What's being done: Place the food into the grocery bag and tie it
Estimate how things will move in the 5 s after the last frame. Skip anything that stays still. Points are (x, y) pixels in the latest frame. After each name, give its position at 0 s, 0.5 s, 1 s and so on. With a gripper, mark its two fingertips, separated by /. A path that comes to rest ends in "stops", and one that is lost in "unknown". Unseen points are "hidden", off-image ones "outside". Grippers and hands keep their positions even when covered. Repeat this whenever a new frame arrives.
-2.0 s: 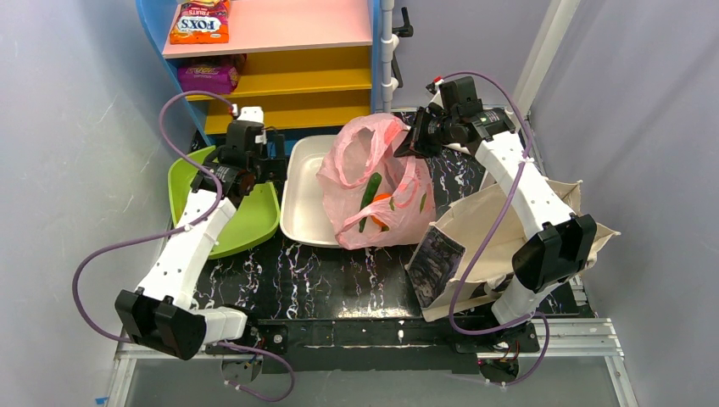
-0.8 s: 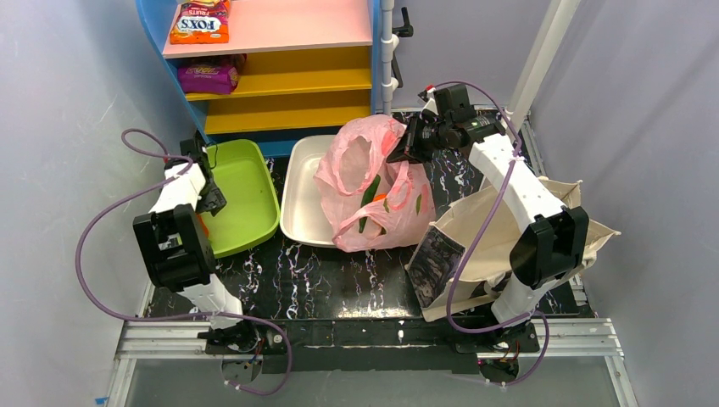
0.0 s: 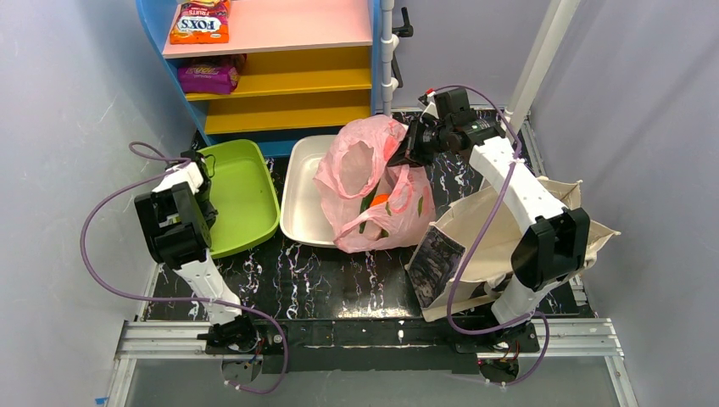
toy carrot with green leaves: hidden (226, 207) (240, 184) (250, 166) (274, 156) (310, 160) (360, 181) (374, 186) (377, 177) (372, 183) (366, 192)
robot's left gripper: (196, 237)/(202, 234) (220, 209)/(229, 205) (237, 197)/(246, 193) (248, 180)/(257, 178) (276, 175)/(285, 176) (318, 178)/(325, 182) (362, 204)/(367, 211) (364, 206)/(371, 211) (365, 191)/(376, 196) (363, 180)/(386, 195) (342, 170)/(368, 193)

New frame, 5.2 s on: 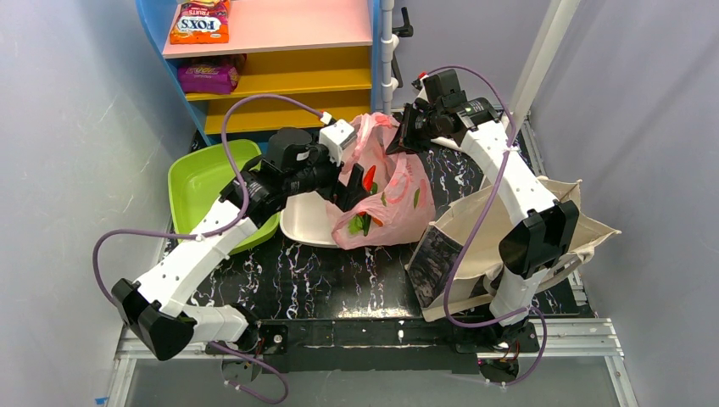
pink plastic grocery bag: (380, 183) (379, 183) (379, 183) (379, 186) (379, 186) (360, 172) (344, 173) (331, 180) (324, 173) (321, 164) (320, 165)
toy carrot with green leaves: (364, 196) (361, 198) (363, 198) (365, 199) (373, 206) (361, 222) hidden (317, 225) (319, 222) (320, 219) hidden
round orange fruit: hidden hidden hidden hidden hidden (355, 214) (352, 216) (337, 219) (331, 222) (335, 223) hidden
robot's left gripper: (342, 170)/(368, 193) (339, 157)/(363, 187) (350, 166)/(370, 192) (366, 183)/(367, 184) (356, 167)/(357, 168) (349, 144)/(350, 145) (341, 142)/(342, 142) (322, 131)/(323, 131) (318, 113)/(319, 113) (314, 108)/(315, 109) (312, 108)/(313, 108)
robot's right gripper: (387, 152)/(387, 152) (388, 151)/(388, 151) (388, 151)/(388, 151) (389, 152)/(389, 152) (383, 144)/(383, 144) (376, 108)/(376, 108) (340, 119)/(340, 119) (362, 123)/(381, 129) (337, 191)/(355, 181) (307, 222)/(324, 207) (306, 233)/(310, 230)

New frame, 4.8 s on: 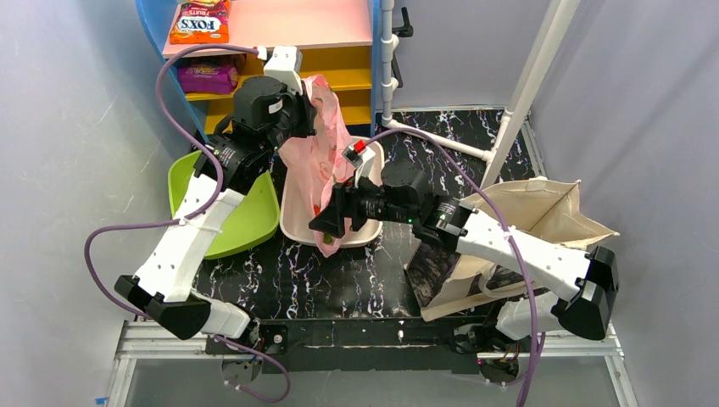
pink plastic grocery bag: (319, 164) (320, 167) (322, 175) (324, 178) (326, 151) (335, 155) (340, 166) (341, 177) (334, 186) stops
round orange fruit: hidden hidden (315, 197) (317, 200) (320, 175) (333, 180) hidden hidden hidden hidden hidden
round green fruit: hidden hidden hidden hidden (346, 168) (353, 171) (358, 171) (358, 175) (353, 183) (352, 187) (352, 191)
robot's left gripper: (313, 108)/(315, 108) (310, 109)/(312, 109) (297, 123)/(299, 123) (304, 131)/(306, 131) (307, 119)/(308, 118) (338, 116)/(339, 115) (349, 127)/(351, 126) (330, 143)/(336, 142) (297, 155)/(322, 160) (277, 179)/(303, 192) (296, 206)/(307, 216)
robot's right gripper: (308, 224)/(324, 211) (309, 232)/(309, 232) (342, 139)/(342, 139) (331, 119)/(331, 119) (350, 81)/(350, 81) (375, 63)/(375, 63) (370, 92)/(370, 92) (347, 142)/(347, 142) (336, 157)/(336, 157) stops

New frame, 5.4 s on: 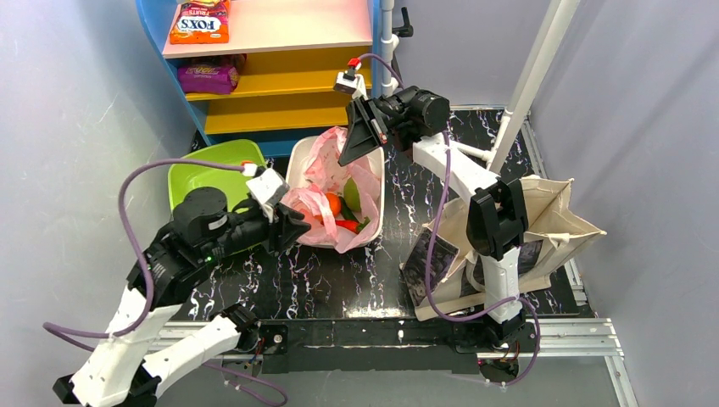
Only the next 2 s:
robot's left gripper: (306, 216)/(312, 224) (334, 208)/(345, 222) (344, 175)/(366, 204) (333, 153)/(362, 184) (315, 141)/(344, 166)

